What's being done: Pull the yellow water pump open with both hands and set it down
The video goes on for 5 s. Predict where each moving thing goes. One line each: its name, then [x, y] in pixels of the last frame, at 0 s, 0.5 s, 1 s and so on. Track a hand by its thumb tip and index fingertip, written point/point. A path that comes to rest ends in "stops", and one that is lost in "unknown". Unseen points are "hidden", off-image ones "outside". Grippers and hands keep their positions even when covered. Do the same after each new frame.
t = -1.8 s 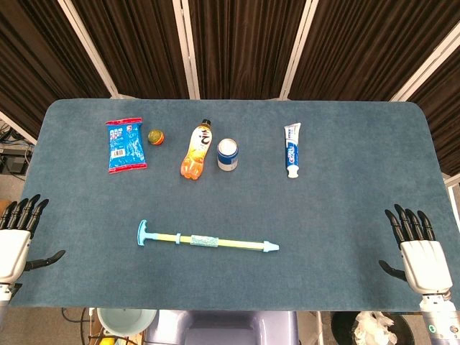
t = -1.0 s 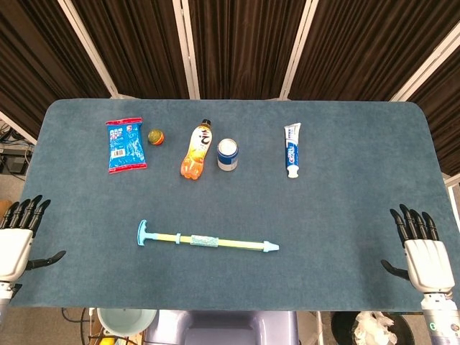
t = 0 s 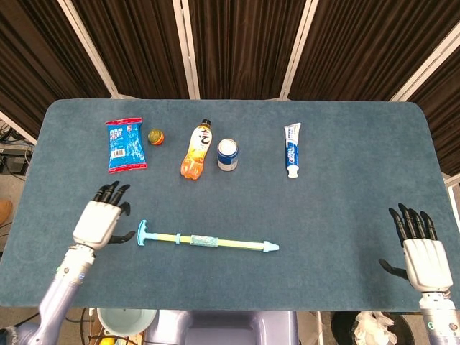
yellow and blue water pump: [207, 241] [207, 241] [207, 241] [207, 241] [205, 219] [215, 219] [229, 225] [243, 233] [250, 236] [254, 239] [256, 240]
left robot hand: [134, 232]/[128, 214] [152, 237]/[147, 222] [160, 241]/[156, 226] [163, 242]/[158, 229] [166, 242]/[162, 232] [176, 246]/[174, 234] [189, 250]/[188, 237] [198, 255]/[197, 243] [203, 258]/[201, 246] [205, 260]/[203, 248] [206, 261]/[204, 248]
right robot hand: [379, 259]/[390, 208] [378, 259]/[389, 208] [378, 257]/[389, 207] [378, 256]/[390, 205] [378, 255]/[390, 205] [378, 256]/[390, 205] [378, 256]/[390, 205] [371, 245]/[379, 210] [353, 231]/[360, 206] [345, 227]/[351, 205] [340, 227]/[346, 206]

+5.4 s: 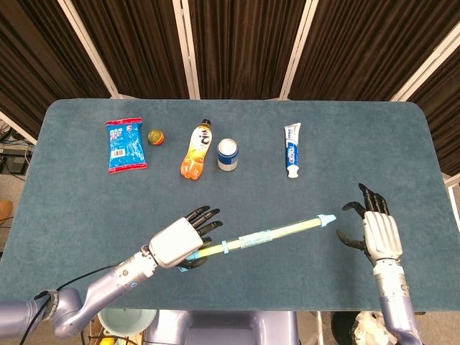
yellow and blue water pump: [257, 239] [260, 238] [264, 238] [269, 239] [273, 236] [275, 233] [275, 228] [276, 223] [281, 220] [276, 207] [275, 203]
left robot hand: [207, 259]/[206, 246] [211, 258]/[210, 245] [214, 258]/[212, 245] [215, 258]/[214, 245] [213, 256]/[211, 244] [201, 254]/[198, 242] [185, 252]/[181, 240] [172, 249]/[168, 237] [166, 249]/[168, 231] [157, 254]/[171, 214] [112, 250]/[109, 197]
right robot hand: [337, 230]/[342, 209] [332, 232]/[337, 211] [331, 232]/[336, 215] [337, 231]/[342, 218] [347, 227]/[353, 215] [360, 222]/[368, 210] [376, 216]/[384, 204] [390, 210]/[399, 198] [396, 210]/[406, 199] [393, 217]/[417, 184] [387, 231]/[411, 185]

